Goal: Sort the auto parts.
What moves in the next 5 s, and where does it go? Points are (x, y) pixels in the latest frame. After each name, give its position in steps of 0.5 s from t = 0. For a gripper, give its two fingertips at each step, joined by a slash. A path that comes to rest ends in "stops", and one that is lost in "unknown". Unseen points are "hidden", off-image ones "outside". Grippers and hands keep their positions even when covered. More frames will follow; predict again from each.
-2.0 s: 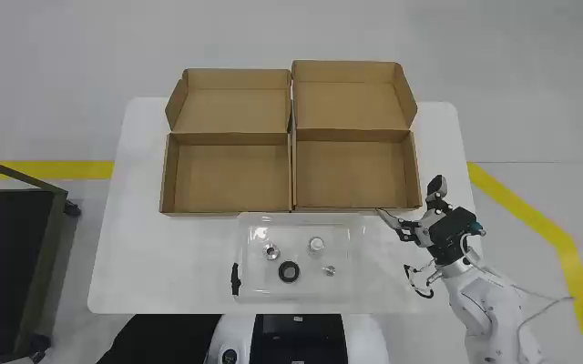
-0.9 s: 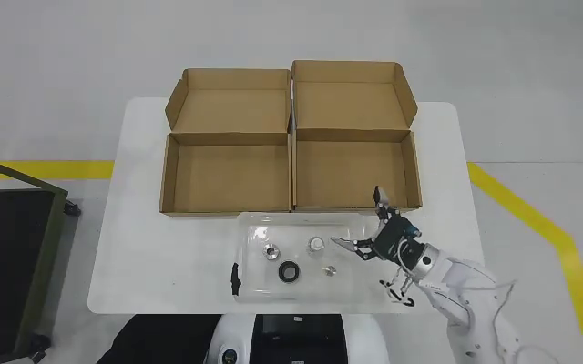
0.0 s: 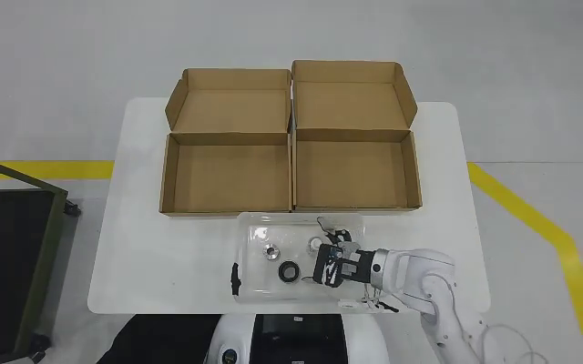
small spray bottle with white cap: (315, 247) (315, 247) (315, 248) (300, 242) (300, 223) (332, 202) (369, 195) (342, 188) (335, 179) (328, 173) (322, 175)
robot's right gripper: (303, 282)/(317, 220) (307, 261)/(313, 234) (307, 258)/(311, 239) (291, 252)/(296, 229) (284, 231)/(291, 207) (324, 214)/(335, 187) (365, 208)/(376, 179) (333, 197)/(346, 174) (315, 184)/(327, 167) (319, 174)/(331, 162) (311, 177)/(322, 165)

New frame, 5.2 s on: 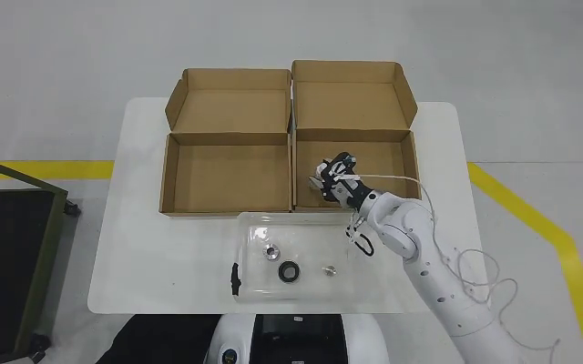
small brass and silver part: (329, 270) (329, 270) hidden hidden hidden hidden hidden (312, 246) (300, 237) (298, 217) (313, 201)
robot's right gripper: (309, 179)/(324, 163) (299, 202)/(336, 158) (303, 258)/(330, 200) (321, 288)/(340, 227) (323, 281)/(335, 237) (326, 283)/(333, 249) (325, 273)/(326, 268) (314, 260)/(315, 254) (291, 240)/(293, 233) (286, 221)/(288, 213) (297, 206)/(300, 197)

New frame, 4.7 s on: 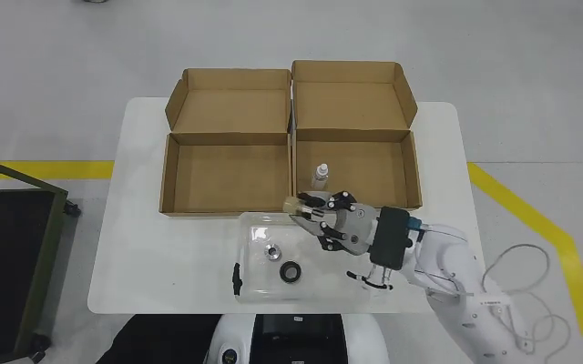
small brass and silver part: (302, 208) (321, 197) (341, 185) (357, 176) (356, 178) hidden hidden hidden (351, 194) stops
robot's right gripper: (293, 209)/(296, 201) (296, 207)/(299, 199) (320, 183)/(324, 176) (350, 170)/(354, 166) (347, 175)/(350, 171) (342, 180)/(346, 174) (336, 183)/(349, 166) (329, 197)/(349, 166) (308, 244)/(325, 199) (290, 282)/(300, 231) (289, 292)/(297, 236)

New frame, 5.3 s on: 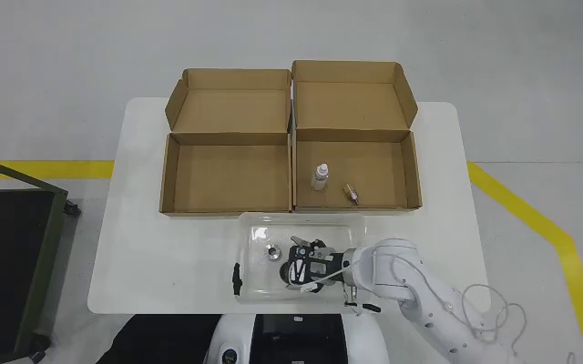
black cylindrical sleeve: (291, 272) (291, 272) (293, 262) (295, 253) (298, 243) (302, 228) (304, 220) (312, 207) (316, 203) (297, 201) (281, 183)
robot's right gripper: (288, 290)/(295, 238) (284, 292)/(289, 248) (280, 280)/(283, 253) (287, 268)/(292, 240) (291, 260)/(296, 229) (294, 246)/(301, 211) (295, 241)/(305, 199) (301, 229)/(314, 184) (306, 224)/(321, 178) (287, 219)/(299, 180) (271, 197)/(283, 168)

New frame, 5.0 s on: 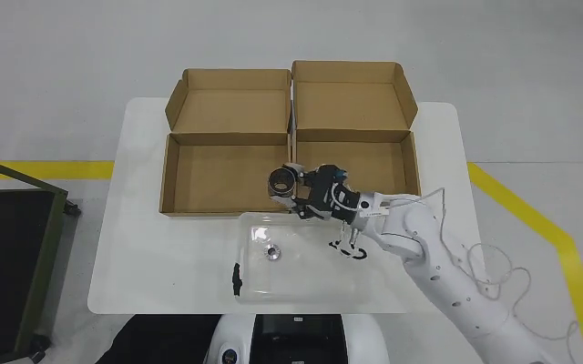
black cylindrical sleeve: (281, 183) (268, 180) (264, 182) (264, 187) (265, 191) hidden (265, 191) stops
robot's right gripper: (271, 197)/(283, 168) (259, 190)/(271, 166) (254, 189)/(266, 167) (255, 192)/(266, 171) (251, 196)/(263, 170) (241, 215)/(253, 175) (251, 259)/(256, 217) (263, 266)/(268, 229) (267, 266)/(272, 230) (264, 258)/(266, 243) (258, 255)/(260, 238)

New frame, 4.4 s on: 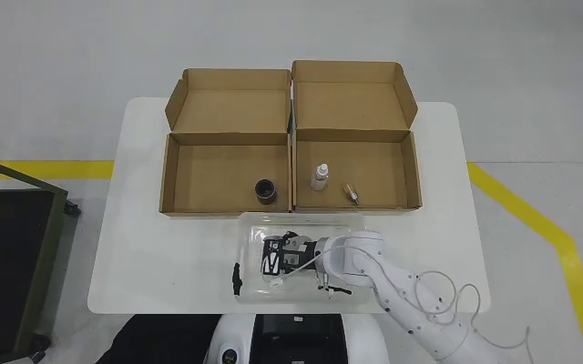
silver metal bushing: hidden hidden (266, 224) (281, 214) (294, 214) (285, 219) (265, 215) (251, 206) (247, 202) (247, 202) hidden
robot's right gripper: (265, 257)/(267, 243) (259, 258)/(261, 241) (256, 238)/(260, 217) (275, 220)/(283, 196) (289, 228)/(298, 203) (280, 229)/(288, 205) (259, 226)/(265, 206) (238, 208)/(243, 191) (238, 208)/(243, 191) (239, 206)/(245, 189) (242, 181)/(250, 166)

